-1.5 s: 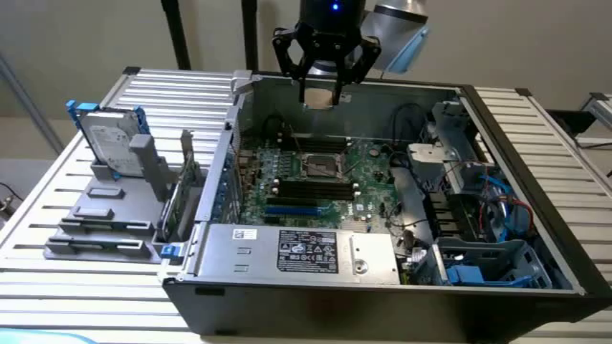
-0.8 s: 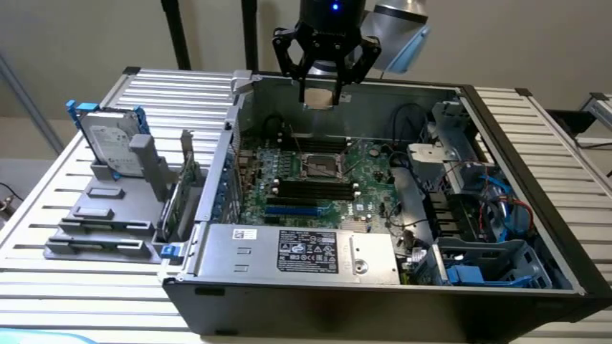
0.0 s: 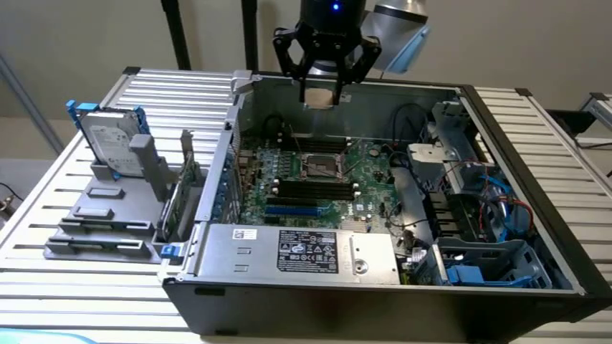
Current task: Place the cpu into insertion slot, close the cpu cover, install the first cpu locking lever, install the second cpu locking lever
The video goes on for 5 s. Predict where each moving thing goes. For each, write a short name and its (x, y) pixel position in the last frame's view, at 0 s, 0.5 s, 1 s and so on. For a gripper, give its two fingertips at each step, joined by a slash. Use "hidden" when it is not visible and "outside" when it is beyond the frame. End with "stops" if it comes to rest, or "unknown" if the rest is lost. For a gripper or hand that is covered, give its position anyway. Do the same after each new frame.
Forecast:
silver cpu chip: (318, 98) (322, 98) (325, 98) (329, 96) stops
gripper: (333, 100)/(305, 97) (336, 100)/(308, 97) (340, 100)/(312, 97) (342, 99)/(316, 96) (345, 98)/(319, 95) stops

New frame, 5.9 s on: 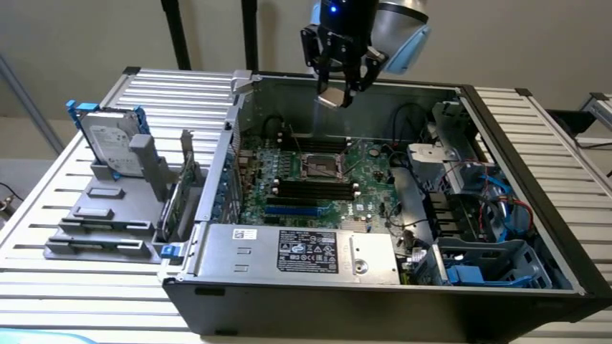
silver cpu chip: (333, 97) (333, 98) (333, 100) (333, 101) (334, 102) (334, 103) (334, 104) (335, 105) stops
gripper: (345, 104)/(324, 94) (345, 106)/(325, 94) (344, 107)/(326, 95) (343, 109)/(327, 96) (343, 110)/(328, 96) (342, 111)/(329, 97) (341, 112)/(330, 98) (340, 114)/(332, 99) (339, 115)/(333, 100) stops

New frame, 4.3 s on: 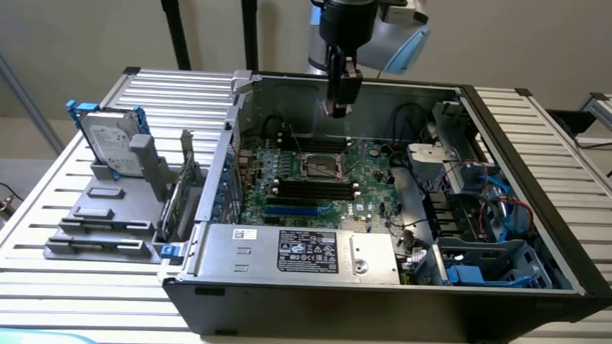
silver cpu chip: (337, 107) (337, 109) (336, 110) (335, 112) (334, 114) (333, 119) (331, 123) (330, 128) (330, 132) (329, 136) (328, 141)
gripper: (338, 116)/(333, 101) (337, 117)/(335, 102) (336, 118)/(335, 103) (336, 119)/(334, 104) (333, 123)/(331, 108) (331, 127)/(329, 112) (330, 132)/(328, 116) (329, 137)/(327, 121) (328, 142)/(327, 126) (328, 146)/(326, 130) (327, 150)/(325, 134)

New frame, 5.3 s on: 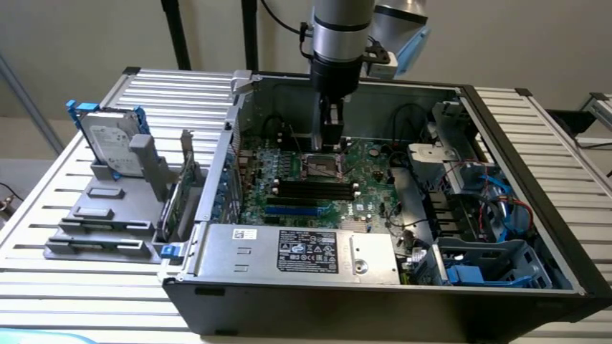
silver cpu chip: (328, 143) (327, 147) (326, 150) (326, 153) (325, 155) (323, 156) (323, 158) stops
gripper: (326, 152)/(325, 136) (326, 155)/(324, 139) (325, 158)/(324, 142) (325, 160)/(323, 144) (324, 163)/(323, 147) (323, 164)/(322, 148) (322, 166)/(321, 150) stops

